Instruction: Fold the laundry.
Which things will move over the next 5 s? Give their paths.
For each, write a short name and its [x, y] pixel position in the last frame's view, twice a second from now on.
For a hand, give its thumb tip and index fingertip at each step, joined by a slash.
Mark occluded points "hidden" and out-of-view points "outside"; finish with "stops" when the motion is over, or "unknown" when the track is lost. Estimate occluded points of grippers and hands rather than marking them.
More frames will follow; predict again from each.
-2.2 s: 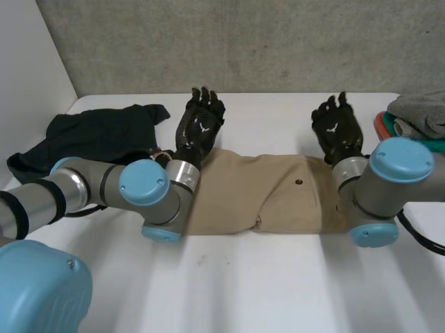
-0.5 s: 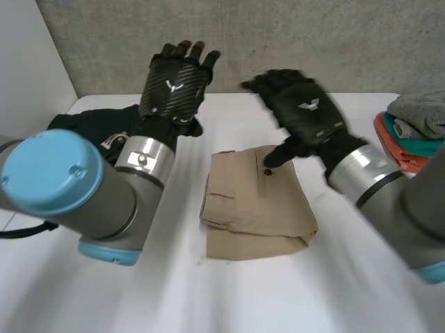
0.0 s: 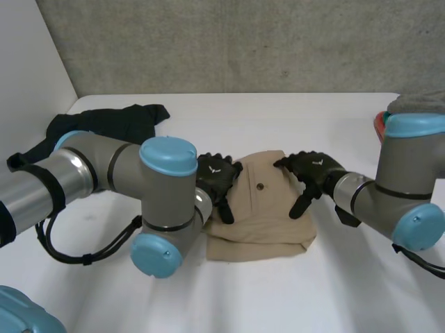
tan shorts: [256, 209] [256, 209] [256, 209] [252, 204] [274, 174] [340, 118] [407, 61] [420, 112] [419, 105] stops
left robot hand: [229, 221]/[241, 165] [227, 194]/[251, 129] [238, 187]/[274, 115] [237, 194]/[274, 123] [239, 191]/[278, 118] [247, 180]/[288, 101] [255, 170]/[298, 85] [256, 179]/[298, 98] [258, 178]/[301, 96] [259, 133]/[302, 30] [144, 98]/[153, 58]
right robot hand: [293, 216]/[275, 164] [306, 185]/[281, 125] [287, 240]/[257, 173] [275, 242]/[245, 181] [293, 196]/[268, 150] [346, 130]/[322, 97] [400, 65]/[375, 44] outside outside outside outside

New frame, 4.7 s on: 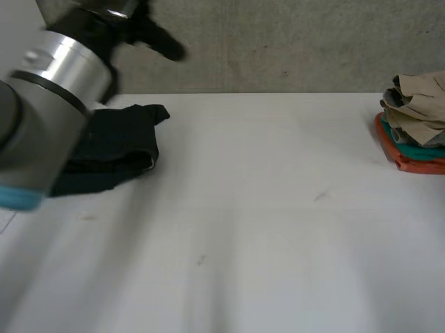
dark navy shorts: [93, 148] [94, 147] [106, 140] [208, 174] [238, 186] [237, 185] [226, 166] [251, 194] [258, 201] [267, 194] [285, 181]
left robot hand: [182, 56]/[191, 0] [122, 122]/[131, 91] [112, 126]/[122, 102] [235, 141]/[258, 105] [223, 158]/[245, 127] [160, 171]/[175, 149] [139, 119]/[151, 100] [160, 140]/[177, 122] [169, 175]/[182, 157] [174, 188]/[186, 169] [171, 177]/[187, 137]
right robot hand: outside [320, 231]/[284, 171] [325, 228]/[291, 168] [353, 215]/[328, 154] [319, 225]/[302, 175] [264, 242]/[255, 207] [298, 144]/[287, 118] [316, 139]/[304, 116] [315, 159]/[303, 141] [322, 149]/[309, 131] [343, 121]/[327, 102]

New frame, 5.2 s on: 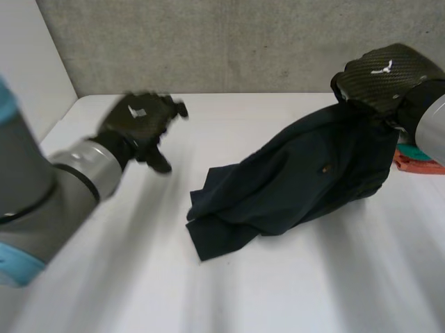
dark navy shorts: [296, 177] [284, 182] [273, 172] [261, 112] [234, 108] [239, 142] [242, 163] [241, 163] [240, 163] [239, 123] [237, 74]
left robot hand: [168, 170]/[186, 114] [166, 156]/[183, 127] [169, 129]/[183, 117] [182, 78]/[193, 47] [181, 132]/[192, 105] [178, 166]/[190, 146] [174, 182]/[188, 165] [171, 168]/[184, 151] [168, 154]/[180, 138] [155, 112]/[165, 97] [141, 63]/[149, 48]
right robot hand: [355, 111]/[337, 92] [353, 137]/[334, 118] [348, 140]/[332, 120] [330, 79]/[322, 52] [310, 126]/[298, 100] [316, 173]/[302, 149] [322, 203]/[307, 180] [327, 208]/[312, 184] [331, 213]/[318, 188] [331, 158]/[321, 135] [330, 89]/[324, 67]

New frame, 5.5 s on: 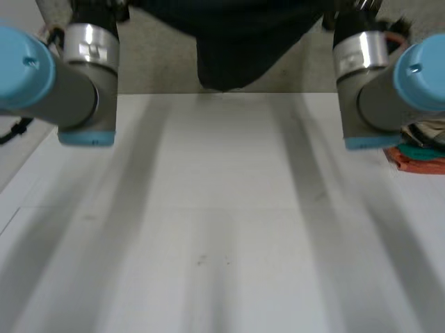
dark navy shorts: [235, 24] [233, 101] [231, 178] [229, 239] [229, 239] [227, 238] [227, 238] [227, 238] [231, 237] [234, 235] [237, 236]
left robot hand: [127, 14]/[132, 0] [143, 76]/[151, 59] [159, 139]/[171, 119] [171, 192]/[186, 171] [160, 197]/[175, 175] [141, 207]/[157, 173] [145, 203]/[169, 167] [151, 204]/[167, 179] [154, 225]/[170, 201] [158, 246]/[172, 223] [164, 254]/[178, 232]
right robot hand: [328, 19]/[327, 0] [328, 109]/[322, 88] [328, 198]/[317, 176] [328, 269]/[313, 246] [329, 271]/[314, 248] [328, 271]/[312, 248] [329, 273]/[313, 250] [329, 273]/[313, 250] [328, 260]/[312, 237] [327, 247]/[312, 224] [326, 241]/[310, 217]

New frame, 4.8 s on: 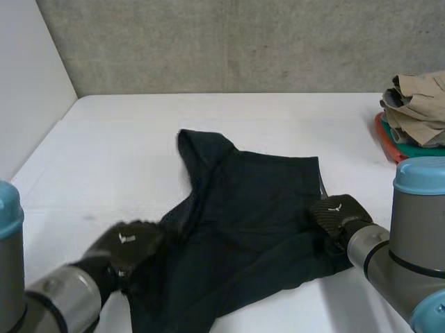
dark navy shorts: [236, 234] [237, 239] [238, 243] [229, 236] [220, 229] [211, 222] [211, 222] [211, 223] [227, 225] [235, 212] [229, 38]
left robot hand: [160, 258]/[174, 236] [171, 248]/[185, 225] [182, 237]/[195, 215] [182, 249]/[195, 225] [181, 260]/[195, 236] [181, 272]/[195, 246] [186, 305]/[203, 279] [193, 302]/[209, 276] [161, 250]/[176, 222] [171, 164]/[183, 141] [129, 0]/[136, 0]
right robot hand: [327, 239]/[311, 216] [325, 243]/[309, 218] [323, 246]/[306, 221] [322, 240]/[306, 215] [322, 234]/[306, 210] [322, 228]/[306, 204] [323, 228]/[307, 205] [321, 231]/[305, 207] [361, 221]/[338, 195] [330, 182]/[315, 159] [330, 3]/[327, 0]

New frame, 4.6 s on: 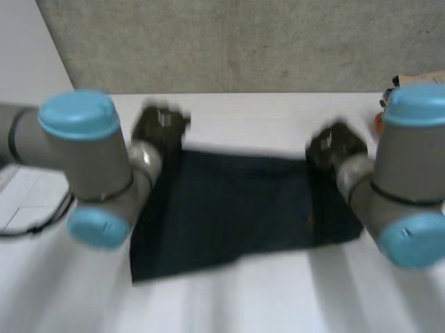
dark navy shorts: [236, 208] [231, 59] [236, 147] [240, 173] [244, 198] [246, 203] [249, 196] [254, 184] [254, 184] [255, 187] [257, 192]
left robot hand: [175, 146]/[187, 123] [136, 38]/[144, 33] [165, 190]/[178, 164] [165, 188]/[179, 149] [165, 186]/[181, 134] [177, 193]/[190, 153] [187, 178]/[198, 151] [190, 142]/[201, 114] [187, 157]/[206, 109] [185, 161]/[208, 99] [188, 148]/[208, 80]
right robot hand: [320, 173]/[308, 151] [325, 37]/[319, 29] [304, 172]/[290, 147] [313, 184]/[300, 160] [322, 195]/[309, 172] [326, 198]/[310, 171] [325, 185]/[308, 157] [322, 165]/[309, 140] [338, 200]/[328, 163] [336, 208]/[320, 162] [307, 175]/[273, 124]

